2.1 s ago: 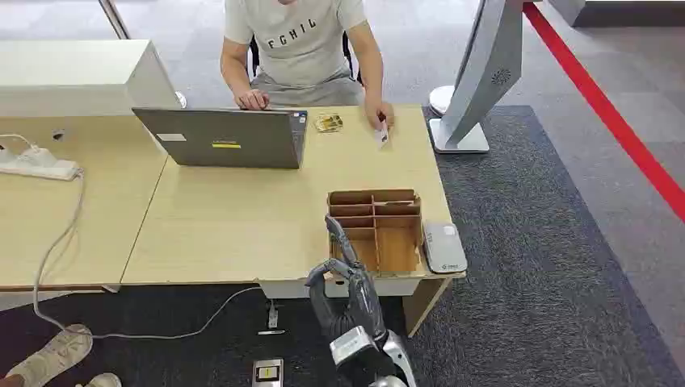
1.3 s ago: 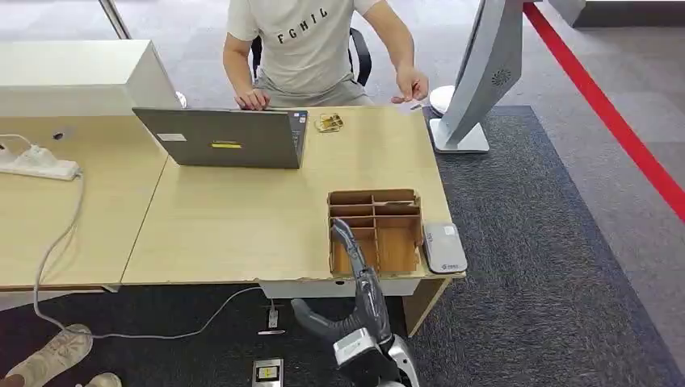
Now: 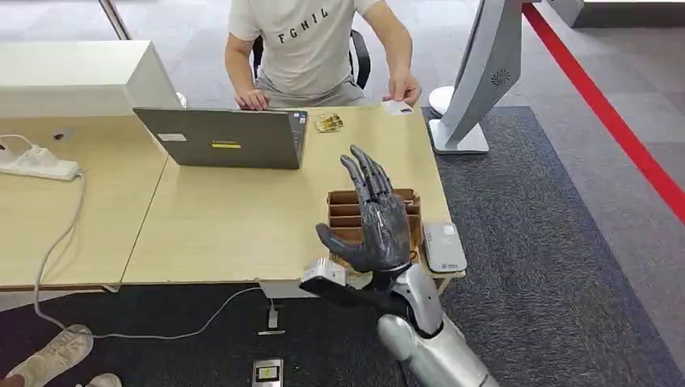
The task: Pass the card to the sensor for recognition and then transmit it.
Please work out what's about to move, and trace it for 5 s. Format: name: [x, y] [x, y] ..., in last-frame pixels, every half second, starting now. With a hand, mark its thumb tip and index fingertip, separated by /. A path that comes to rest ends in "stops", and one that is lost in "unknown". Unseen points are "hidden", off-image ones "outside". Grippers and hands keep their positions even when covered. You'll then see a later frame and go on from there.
white card: [396, 107] [390, 98] [376, 142] [367, 168] hidden hidden [482, 200] [485, 224] [471, 244] [450, 248] [437, 255]
robot hand: [319, 227]/[344, 158] [351, 183]/[354, 117] [358, 185]/[359, 123] [366, 182]/[365, 136] [376, 171]/[375, 159] [418, 179]/[423, 167] [461, 187]/[472, 175] [480, 212]/[493, 201] [466, 233]/[477, 222] [446, 241]/[456, 229] [430, 247]/[438, 236]
human hand (seated person) on the right: [397, 101]/[407, 104] [391, 91]/[402, 96] [373, 129]/[385, 134] [365, 153]/[377, 157] [369, 156]/[382, 160] [372, 146]/[383, 151] [376, 136]/[383, 143] stops

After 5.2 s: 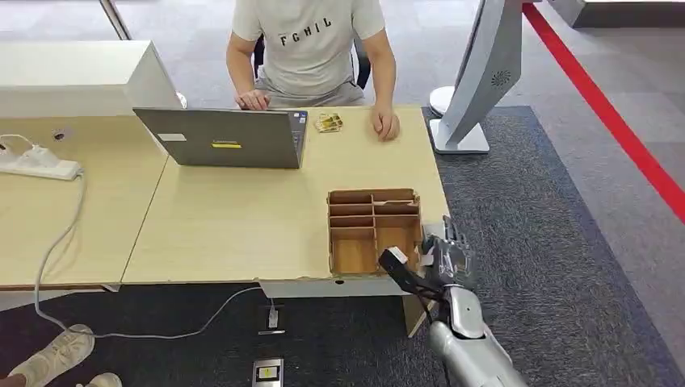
white card: [431, 258] [422, 238] [414, 208] [392, 183] [372, 177] [366, 175] [359, 143] [355, 120] stops
brown wooden desk organizer: [375, 233] [365, 229] [349, 223] [349, 223] [349, 223] [349, 223] [349, 223] [349, 223] [349, 223] [349, 223] [361, 229]
gold patterned card: [394, 203] [386, 200] [372, 196] [372, 196] [372, 196] [372, 196] hidden hidden [372, 196] hidden [384, 201]
robot hand: [424, 249]/[431, 238] [414, 229]/[425, 218] [406, 196]/[422, 184] [386, 170]/[401, 156] [366, 165]/[378, 153] [359, 163]/[369, 151] [358, 170]/[365, 140] [357, 191]/[367, 141] [350, 222]/[366, 158] [334, 231]/[344, 168] [332, 234]/[342, 170]
human hand (seated person) on the right: [377, 132]/[382, 139] [376, 130]/[382, 138] [377, 132]/[382, 139] [354, 98]/[361, 110] [341, 128]/[352, 142] [340, 146]/[356, 164] [345, 122]/[354, 134] [353, 106]/[357, 114] [348, 110]/[353, 117] [309, 164]/[309, 178] [306, 200]/[310, 219]

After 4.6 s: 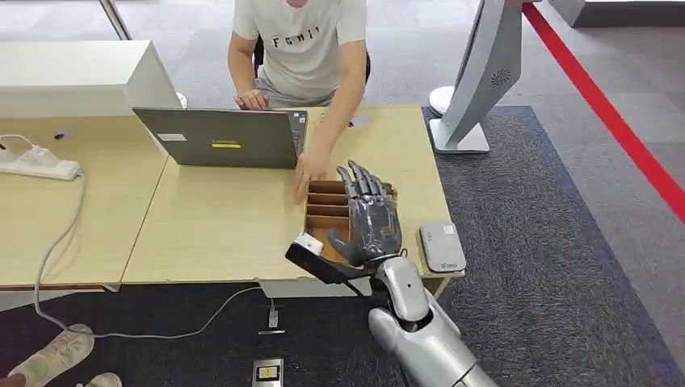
brown wooden desk organizer: [349, 223] [364, 230] stops
robot hand: [331, 232]/[339, 169] [332, 234]/[342, 170] [334, 235]/[341, 175] [355, 234]/[362, 175] [371, 234]/[378, 176] [380, 235]/[386, 176] [380, 234]/[387, 176] [375, 207]/[377, 196] [374, 216]/[378, 197] [368, 224]/[376, 188] [351, 218]/[365, 160]
human hand (seated person) on the right: [299, 186]/[296, 203] [308, 203]/[314, 222] [354, 127]/[360, 143] [355, 118]/[361, 135] stops

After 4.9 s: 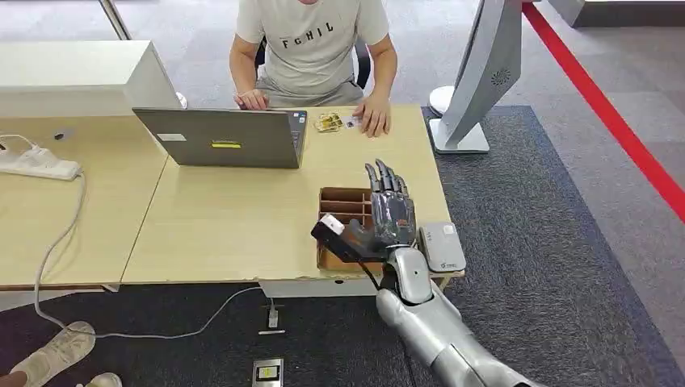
robot hand: [352, 222]/[368, 165] [347, 199]/[354, 140] [358, 210]/[361, 153] [375, 202]/[376, 153] [387, 205]/[387, 158] [385, 204]/[384, 157] [383, 201]/[381, 159] [387, 198]/[387, 178] [381, 201]/[382, 170] [371, 210]/[372, 156] [366, 212]/[366, 160]
operator's hand: outside outside outside [2, 286]/[12, 291] [1, 273]/[8, 277] [2, 263]/[10, 268] [4, 256]/[14, 261] [6, 253]/[20, 258] outside [4, 243]/[16, 246] [5, 234]/[18, 237]

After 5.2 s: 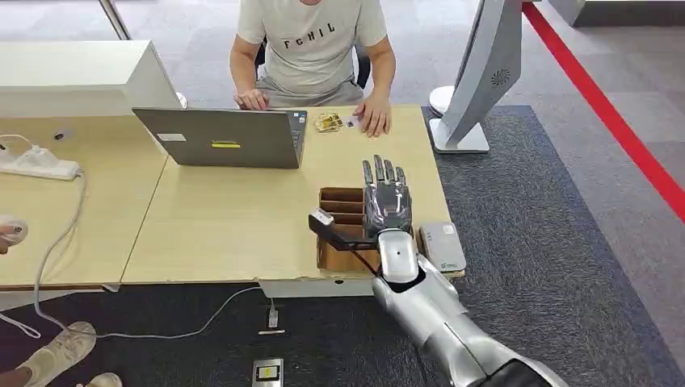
robot hand: [366, 213]/[366, 161] [381, 201]/[383, 158] [389, 201]/[391, 181] [390, 199]/[391, 179] [390, 192]/[390, 172] [397, 186]/[397, 164] [413, 185]/[415, 164] [428, 184]/[434, 163] [470, 181]/[475, 159] [482, 190]/[487, 169] [450, 200]/[455, 175]
operator's hand: [5, 228]/[19, 231] [11, 242]/[29, 249] [12, 245]/[31, 251] [9, 248]/[26, 254] outside outside outside outside outside outside outside

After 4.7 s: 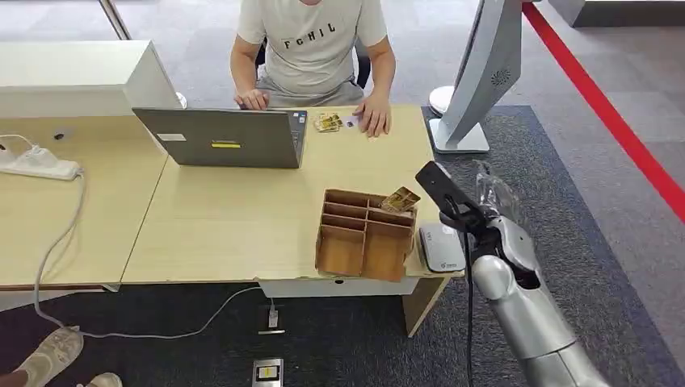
robot hand: [475, 197]/[479, 176] [433, 201]/[438, 173] [397, 205]/[400, 174] [399, 204]/[400, 181] [402, 202]/[409, 184] [378, 199]/[407, 183] [380, 188]/[416, 170] [387, 190]/[416, 172] [392, 195]/[414, 179] [395, 201]/[409, 186] [387, 205]/[392, 190]

